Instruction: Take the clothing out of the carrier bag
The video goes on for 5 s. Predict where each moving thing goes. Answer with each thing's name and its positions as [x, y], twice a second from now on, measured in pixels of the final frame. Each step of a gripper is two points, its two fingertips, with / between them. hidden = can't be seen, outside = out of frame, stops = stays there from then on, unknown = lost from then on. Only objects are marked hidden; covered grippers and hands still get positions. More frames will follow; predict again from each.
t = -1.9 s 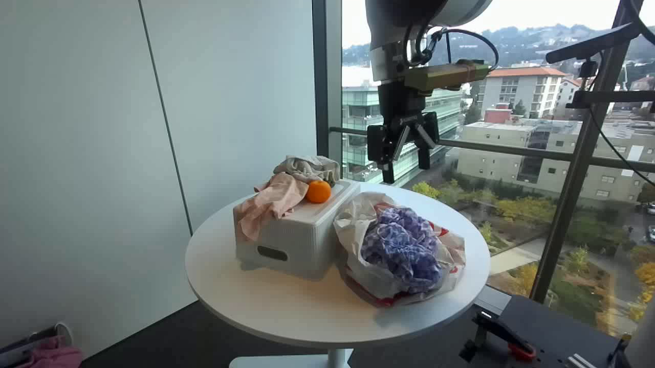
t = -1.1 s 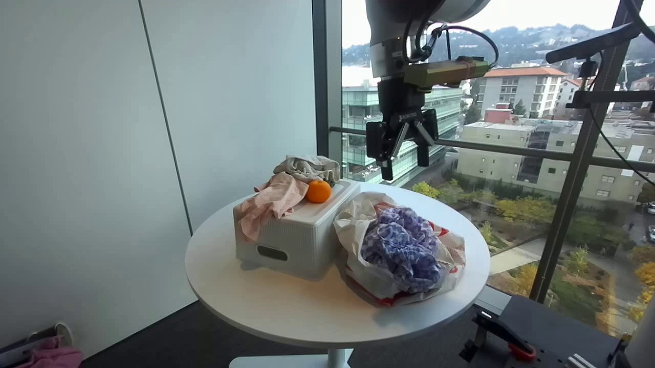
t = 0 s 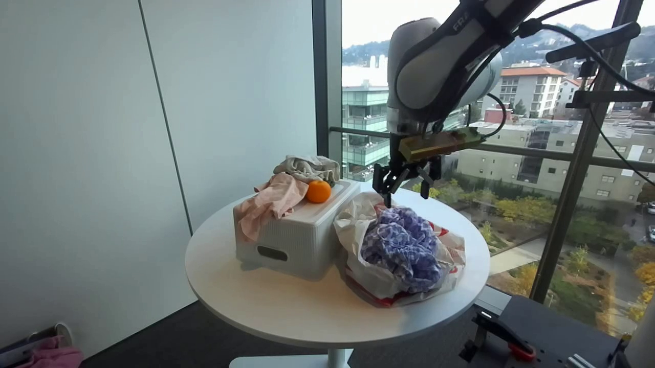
purple checkered garment: [403, 249] [403, 249] [403, 252] [403, 254] [402, 253] [391, 229] [357, 177] [289, 141] [272, 158] [277, 192] [280, 203]
gripper: [423, 196]/[389, 205] [434, 237]/[401, 247] [417, 247]/[385, 253] [404, 252]/[384, 255] [401, 249]/[398, 249] [382, 200]/[379, 201] [343, 111]/[340, 111] [273, 35]/[269, 35] [256, 49]/[252, 49] [288, 136]/[286, 137] [298, 172]/[291, 173]

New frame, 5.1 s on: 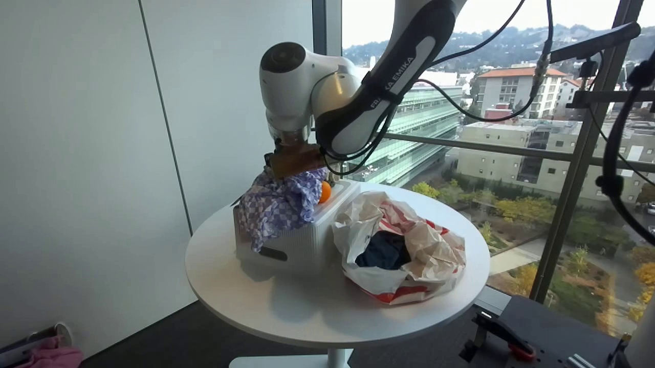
dark navy garment: [386, 255] [386, 255] [386, 255] [386, 255] [386, 255] [386, 255] [386, 255] [387, 256] [389, 250] [387, 239] [386, 227]
gripper: [298, 172]/[289, 174] [302, 126]/[273, 129] [367, 97]/[334, 108] [438, 130]/[407, 149] [456, 202]/[428, 223] [415, 234]/[385, 248] [391, 237]/[365, 251] [395, 242]/[372, 257] [391, 249]/[378, 257] [399, 245]/[396, 248] [404, 215]/[400, 218]

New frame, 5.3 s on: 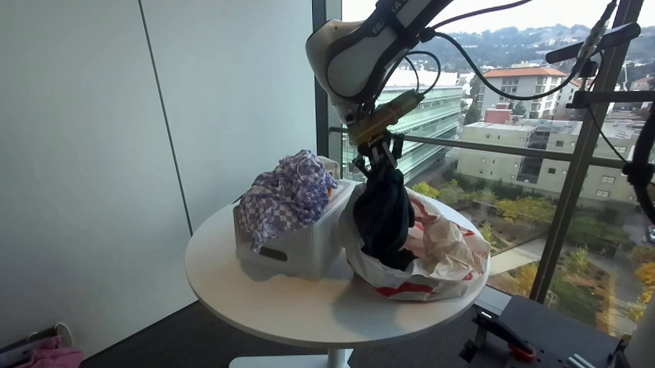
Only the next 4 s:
dark navy garment: [385, 220] [355, 170] [321, 124] [264, 98] [277, 111] [291, 140] [305, 172] stops
gripper: [396, 177]/[391, 180] [368, 101]/[363, 104] [313, 27]/[307, 28] outside [274, 18]/[269, 18] [295, 90]/[290, 91] [318, 161]/[313, 162] [324, 179]/[316, 182] [316, 120]/[288, 126]

